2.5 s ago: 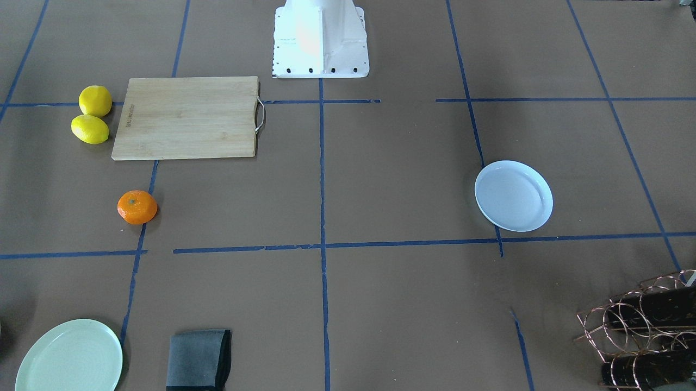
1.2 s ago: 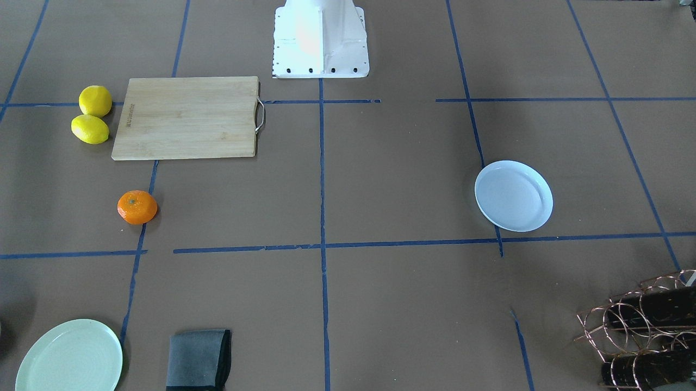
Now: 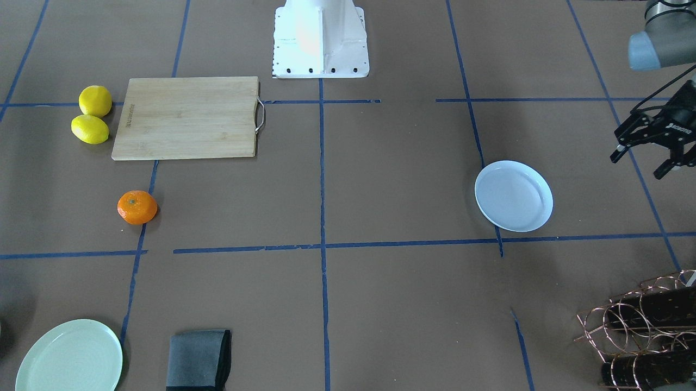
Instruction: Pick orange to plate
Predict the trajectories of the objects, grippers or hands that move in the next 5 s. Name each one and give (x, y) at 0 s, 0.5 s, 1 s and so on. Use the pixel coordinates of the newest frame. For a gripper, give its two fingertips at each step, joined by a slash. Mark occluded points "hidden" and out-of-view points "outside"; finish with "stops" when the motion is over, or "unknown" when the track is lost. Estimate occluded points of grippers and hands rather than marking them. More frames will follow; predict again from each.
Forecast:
pale blue plate: (513, 195) (513, 195) (513, 195) (508, 195) (493, 197) (460, 201) (395, 202) (322, 201) stops
robot's left gripper: (629, 183)/(590, 172) (577, 186)/(547, 183) (554, 188)/(533, 188) (541, 191)/(528, 191) (526, 188)/(524, 188) (504, 194)/(503, 194) (419, 197)/(418, 197) (361, 192)/(359, 192) (394, 186)/(369, 184) (555, 181)/(510, 167) outside/(682, 149)

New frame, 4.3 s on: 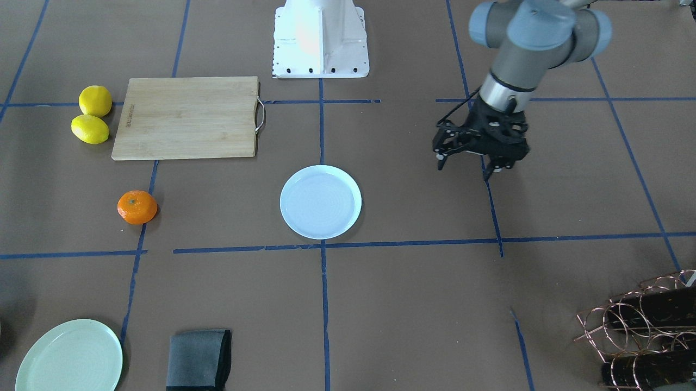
orange: (137, 206) (137, 206) (137, 206) (137, 206) (137, 206) (137, 206) (137, 206) (137, 206) (140, 207) (151, 208) (217, 206)
robot's left gripper: (479, 179)/(438, 169) (685, 175)/(632, 159) outside outside stops
robot's right gripper: outside outside outside outside (60, 186)/(12, 201) (135, 196)/(91, 206) (149, 197)/(107, 206) (155, 197)/(113, 206) (160, 206)/(119, 215) (163, 211)/(130, 219) (217, 210)/(184, 217)

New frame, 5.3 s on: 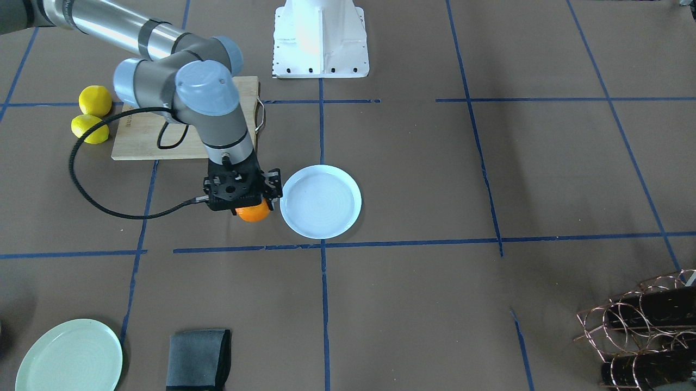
orange: (252, 205) (283, 203) (313, 201) (320, 201) stops
robot's right gripper: (267, 209)/(234, 214) (328, 214)/(297, 215) (335, 209)/(304, 209) (337, 209)/(298, 211) (258, 236)/(212, 247) (67, 257)/(10, 281) outside outside outside outside outside

